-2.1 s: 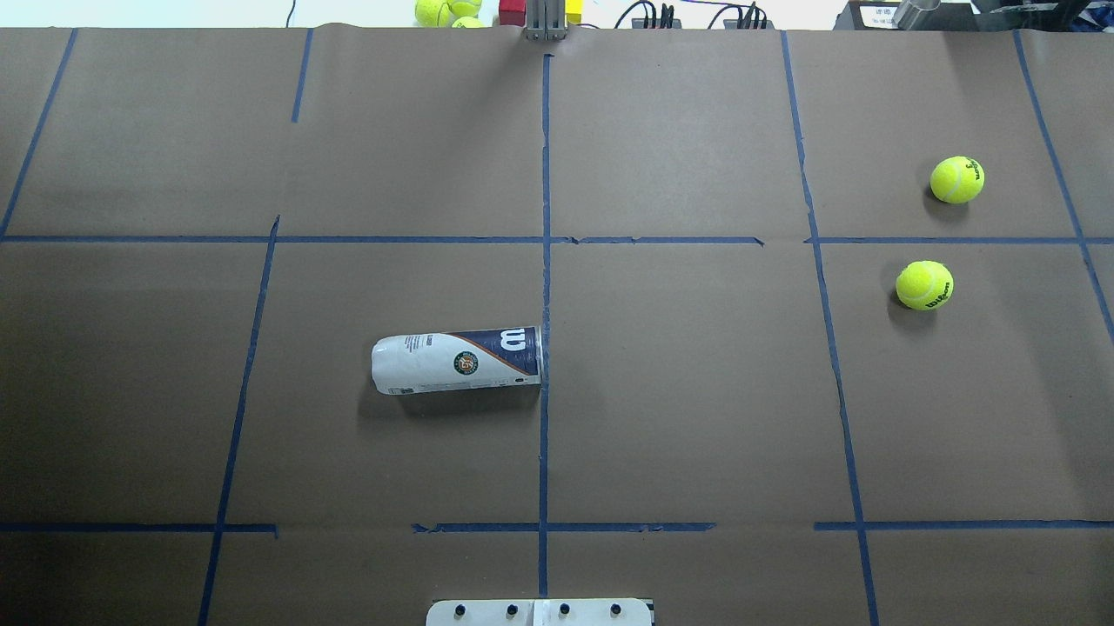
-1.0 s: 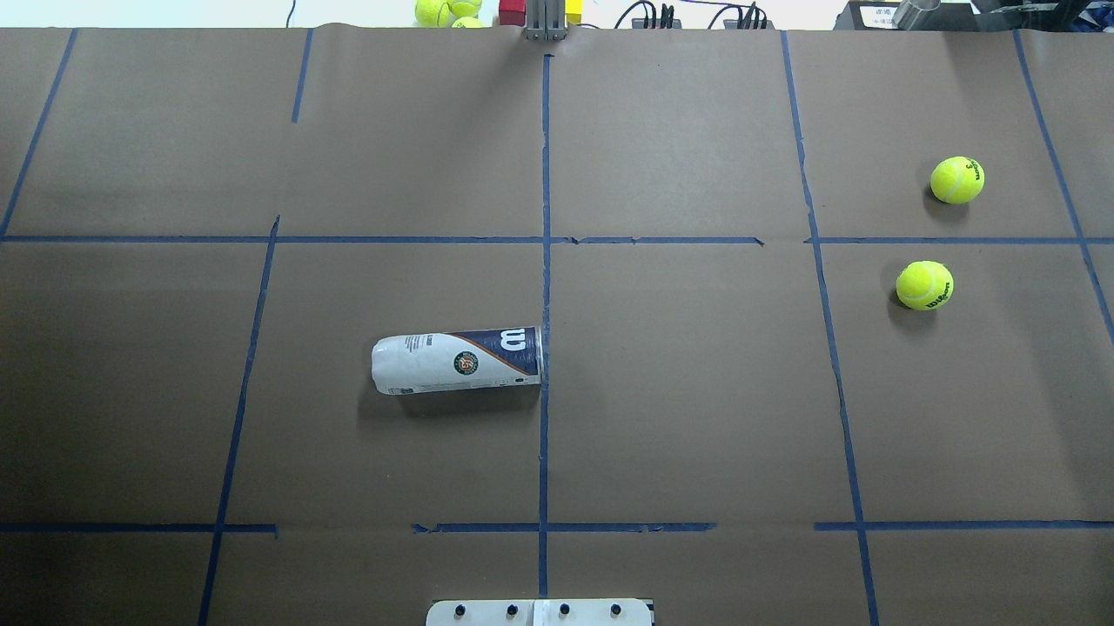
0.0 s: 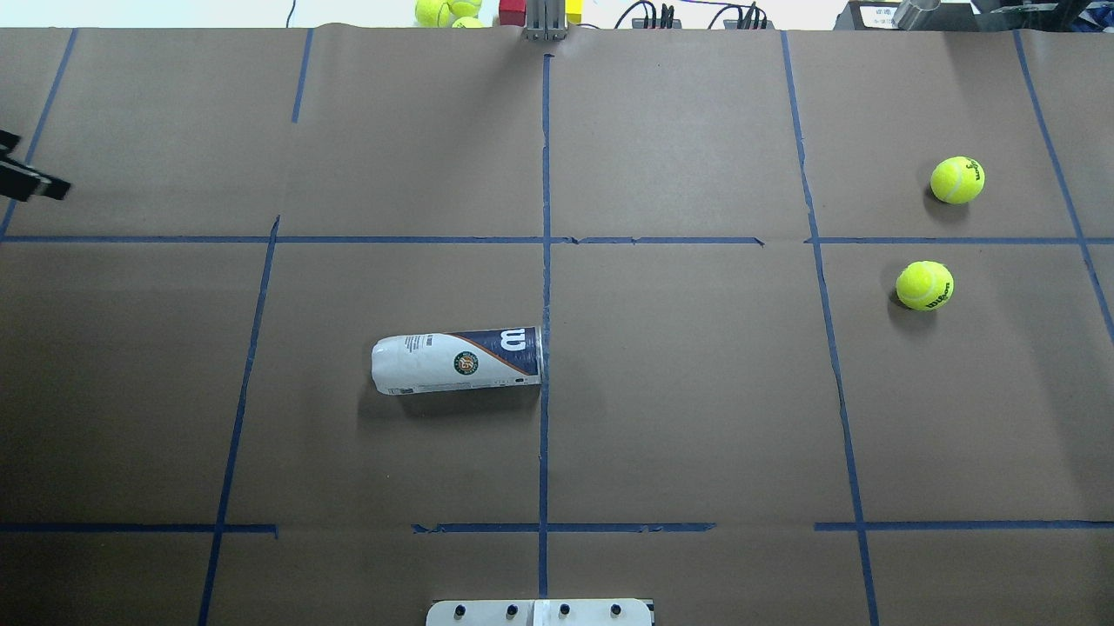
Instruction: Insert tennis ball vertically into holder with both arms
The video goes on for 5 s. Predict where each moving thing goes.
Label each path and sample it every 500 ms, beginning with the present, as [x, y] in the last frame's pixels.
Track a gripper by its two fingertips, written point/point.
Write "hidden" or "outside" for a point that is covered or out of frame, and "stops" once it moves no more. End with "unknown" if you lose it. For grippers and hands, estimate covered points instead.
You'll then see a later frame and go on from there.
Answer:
robot's left gripper: [27, 148]/[72, 191] [294, 175]/[321, 233] [443, 245]/[470, 309] [490, 265]/[508, 337] [496, 280]/[506, 350] [499, 306]/[507, 375] [499, 308]/[506, 376] [504, 320]/[511, 386] [505, 327]/[511, 390] [502, 331]/[507, 390] [506, 333]/[510, 378]

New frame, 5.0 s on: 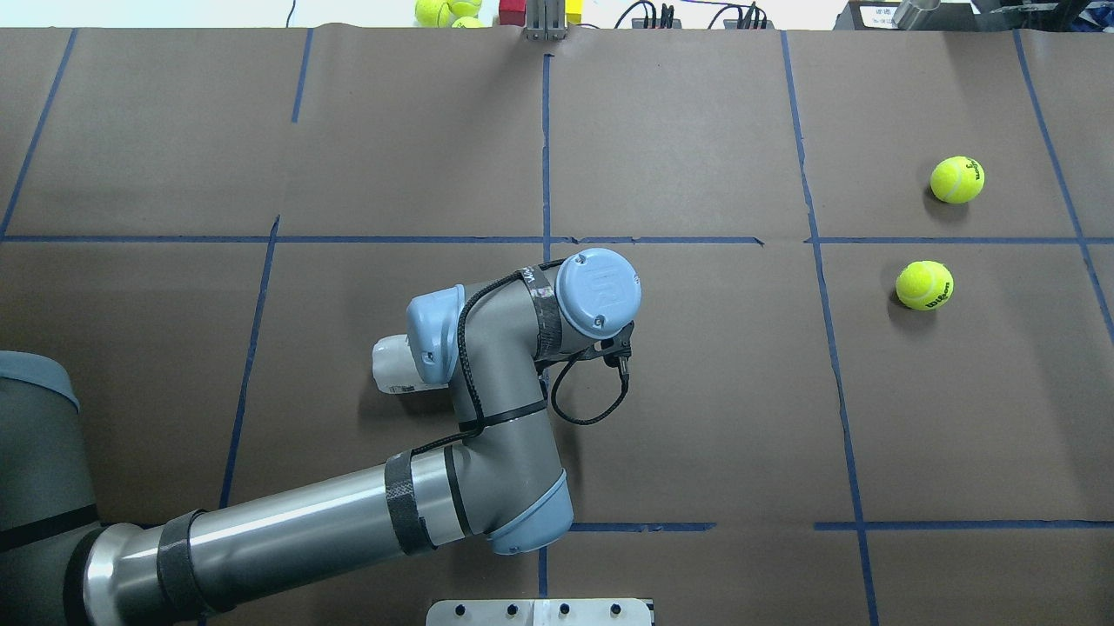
white and blue tennis ball can: [460, 358] [466, 346] [498, 300] [530, 278] [562, 258] [582, 238] [560, 227] [542, 239] [546, 252] stops
robot's left gripper: [506, 333]/[510, 380] [512, 325]/[516, 365] [541, 269]/[548, 315] [603, 215]/[620, 265] [619, 203]/[640, 252] [603, 190]/[624, 244] [573, 181]/[596, 231] [550, 198]/[571, 243] [551, 214]/[571, 258] [557, 218]/[581, 264] [553, 215]/[579, 264]

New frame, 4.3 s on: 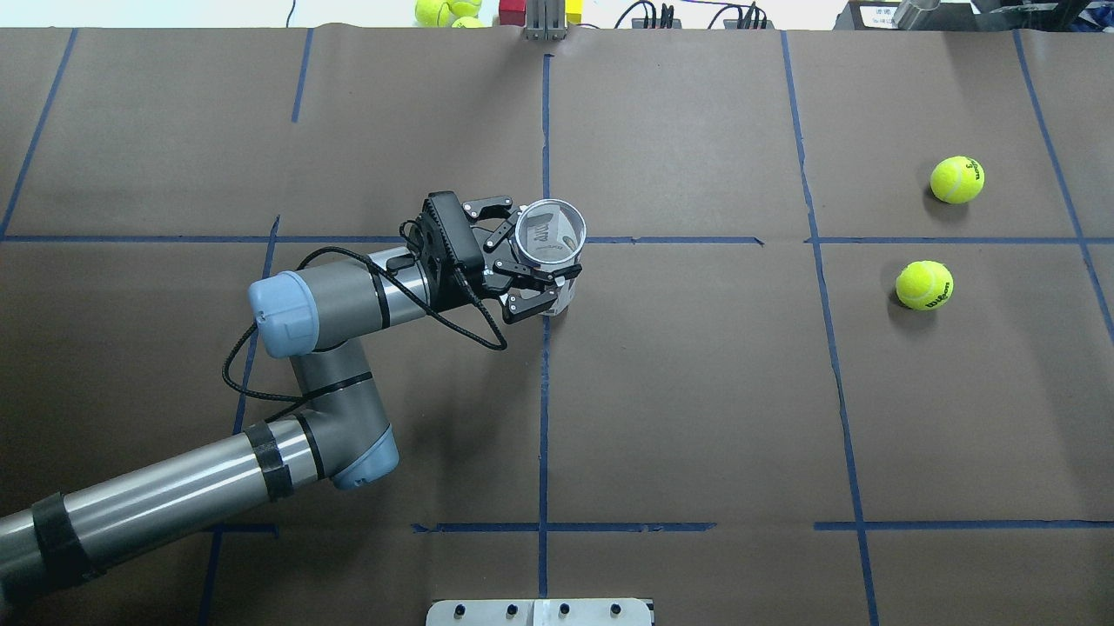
yellow tennis ball: [924, 285] [924, 285] [924, 285] [924, 285] [924, 285] [924, 285] [924, 285] [924, 285] [924, 285] [904, 273] [849, 238]
robot's right gripper: outside outside outside outside outside [1027, 251]/[1085, 234] [937, 271]/[993, 257] [900, 274]/[955, 258] [890, 293]/[942, 276] [877, 283]/[915, 270] [823, 242]/[867, 233]

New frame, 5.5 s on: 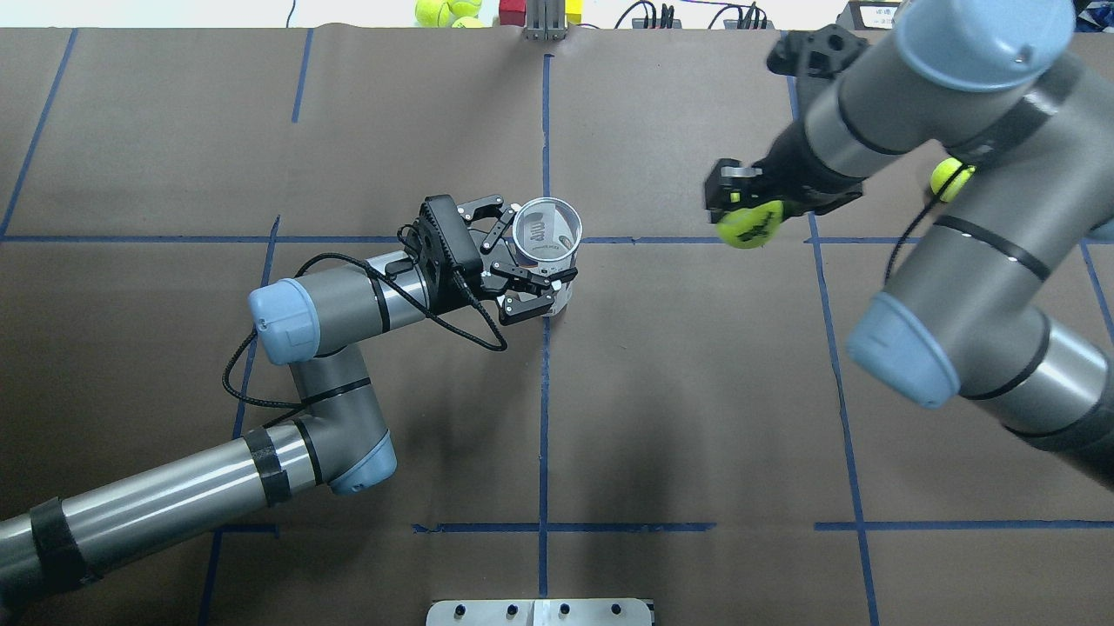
yellow tennis ball: [748, 217] [623, 224] [577, 223] [546, 228] [548, 249] [550, 266] stops
robot's right gripper: [714, 217]/[767, 219] [589, 217]/[649, 227] [524, 205]/[584, 215] [516, 216]/[574, 224] [504, 214]/[587, 225] [509, 210]/[592, 218] [595, 165]/[676, 165] [727, 135]/[802, 122] [851, 128]/[918, 104] [909, 142]/[966, 115] [934, 168]/[984, 140]

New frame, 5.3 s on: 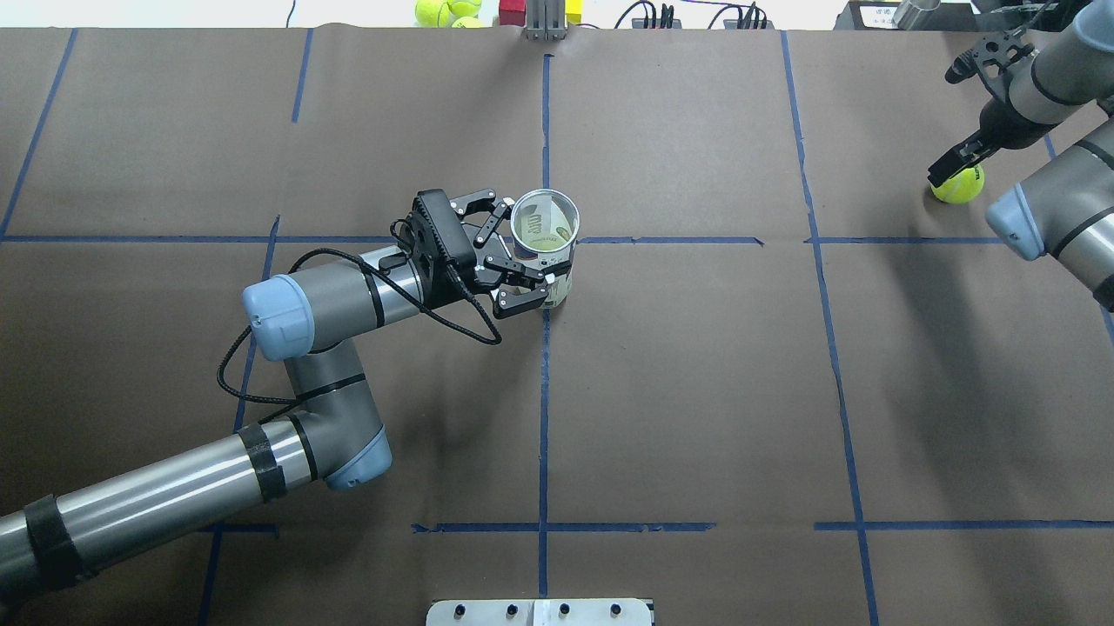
yellow tennis ball: [956, 179] [956, 179] [951, 168] [912, 141] [827, 147] [692, 180] [594, 205] [563, 221] [544, 235] [541, 246] [541, 249]
robot's right gripper: [932, 183]/[980, 154] [930, 199]/[976, 169] [931, 188]/[965, 166] [889, 158]/[927, 142] [797, 158]/[842, 151] [656, 185]/[711, 189] [557, 207]/[616, 217] [519, 207]/[578, 217] [503, 212]/[584, 224] [502, 212]/[584, 223] [569, 189]/[650, 193]

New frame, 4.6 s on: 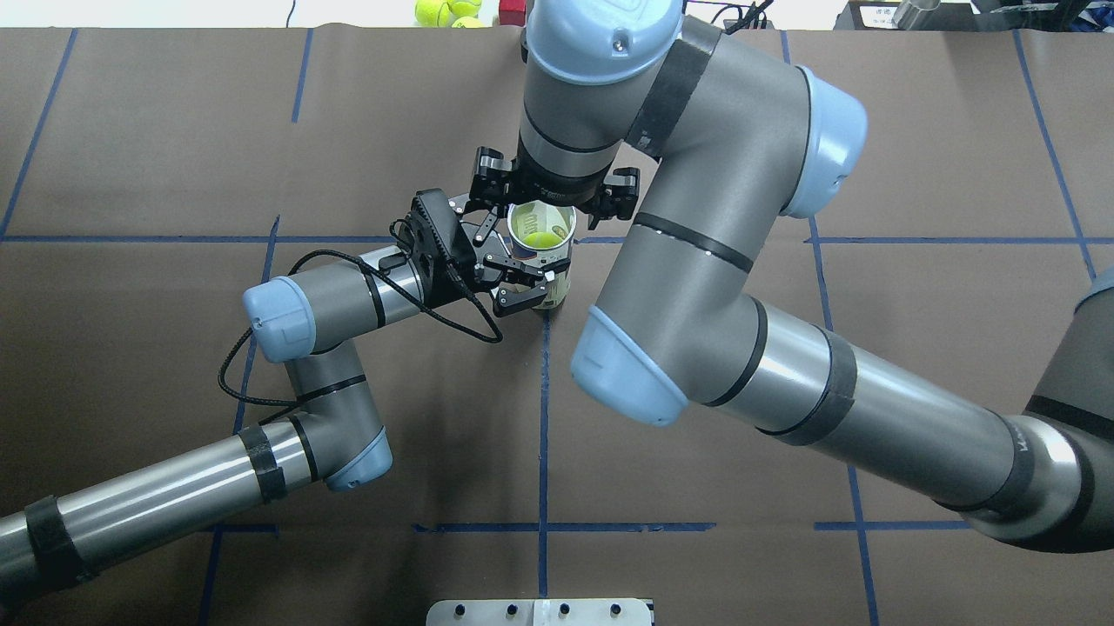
robot's left gripper: [538, 206]/[568, 260] [536, 199]/[567, 253] [540, 182]/[574, 239] [518, 137]/[557, 195] [458, 123]/[500, 179] [388, 122]/[431, 174] [259, 52]/[305, 100] [154, 44]/[206, 88] [37, 63]/[94, 104] outside outside
robot's right gripper: [506, 209]/[589, 220] [602, 182]/[681, 183] [728, 169]/[802, 157] [849, 162]/[918, 139] [1001, 170]/[1064, 141] outside outside outside outside outside outside

